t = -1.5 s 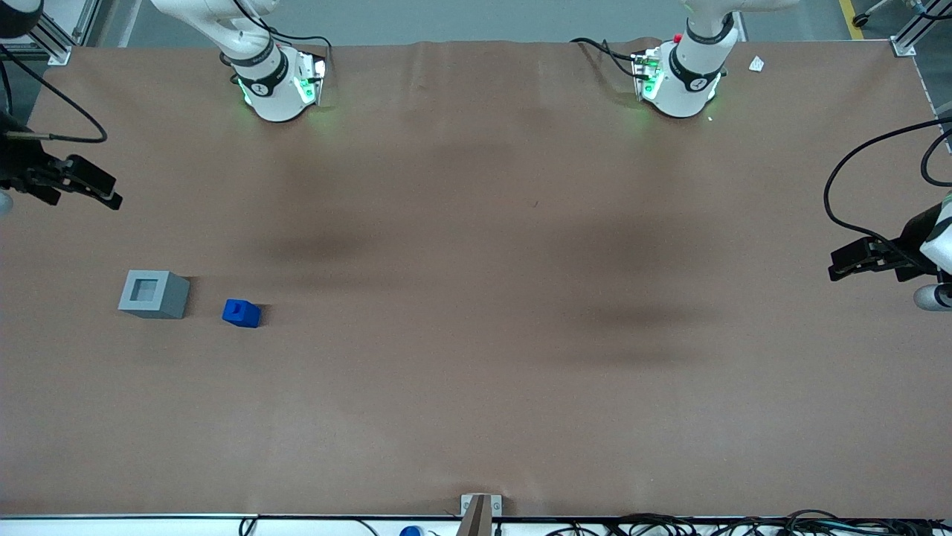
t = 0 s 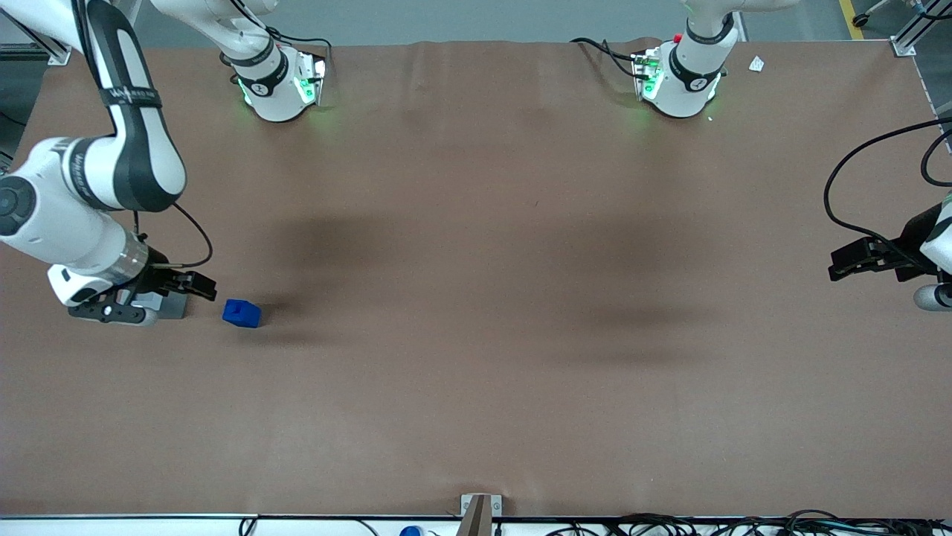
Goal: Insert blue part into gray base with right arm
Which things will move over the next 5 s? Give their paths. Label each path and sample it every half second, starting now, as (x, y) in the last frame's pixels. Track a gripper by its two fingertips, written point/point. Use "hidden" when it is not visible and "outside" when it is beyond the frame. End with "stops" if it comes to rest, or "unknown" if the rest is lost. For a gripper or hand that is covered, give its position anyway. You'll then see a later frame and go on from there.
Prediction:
blue part: (241, 313) (241, 313) (241, 313) (241, 313) (241, 313) (239, 312) (221, 307) (188, 297) (147, 287) (128, 283) (119, 283)
gripper: (170, 292)/(213, 296) (201, 306)/(241, 309) (211, 310)/(249, 314) (216, 313)/(253, 316) (224, 313)/(252, 315) (228, 313)/(248, 316) (211, 308)/(232, 310) (171, 295)/(192, 299) (129, 288)/(151, 290) (112, 283)/(134, 284) (101, 283)/(124, 284)

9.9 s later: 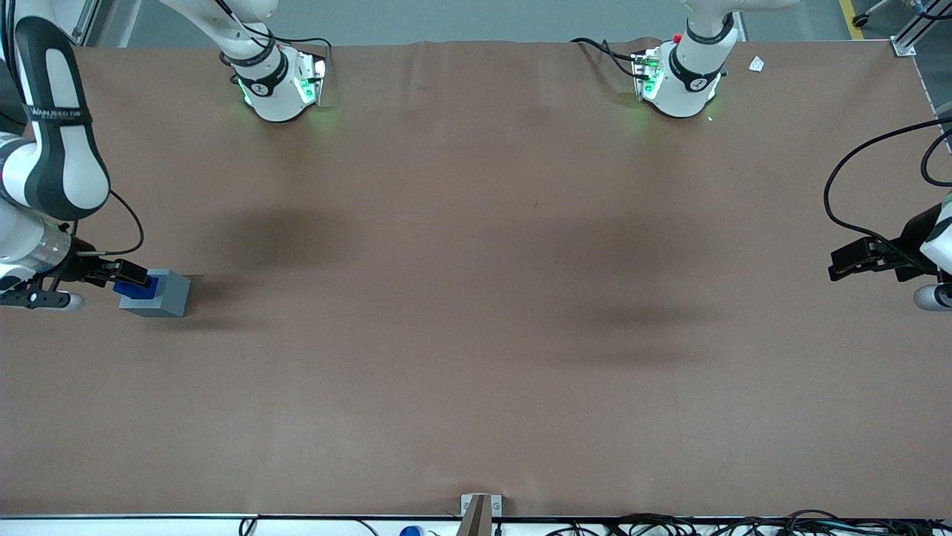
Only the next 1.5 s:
gripper: (108, 283)/(149, 285) (119, 260)/(163, 264) (120, 237)/(167, 239) (72, 215)/(126, 217)

